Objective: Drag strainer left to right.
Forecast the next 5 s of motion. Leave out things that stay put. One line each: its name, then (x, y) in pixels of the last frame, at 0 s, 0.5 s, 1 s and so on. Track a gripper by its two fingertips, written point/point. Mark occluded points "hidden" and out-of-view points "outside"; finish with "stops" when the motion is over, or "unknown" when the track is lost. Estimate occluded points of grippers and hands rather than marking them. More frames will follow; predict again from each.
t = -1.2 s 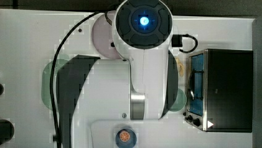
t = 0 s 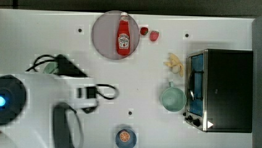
green oval strainer: (61, 84) (61, 84) (61, 84) (61, 84) (62, 84) (68, 84) (77, 85) (86, 87) (102, 88) (115, 87) (127, 87)
gripper: (91, 100)/(71, 83) (54, 104)/(43, 87) (58, 105)/(54, 87) (67, 99)/(65, 82) (77, 92)/(76, 76) (82, 94)/(82, 77) (91, 95)/(92, 78) (98, 98)/(100, 81) (113, 97)/(115, 80) (126, 97)/(127, 81) (138, 96)/(138, 80)

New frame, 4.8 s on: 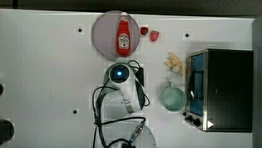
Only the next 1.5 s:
green oval strainer: (121, 87) (134, 87) (140, 87) (142, 89)
gripper: (132, 96)/(132, 80) (145, 94)/(145, 78) (150, 99)/(150, 83) (141, 102)/(135, 84)

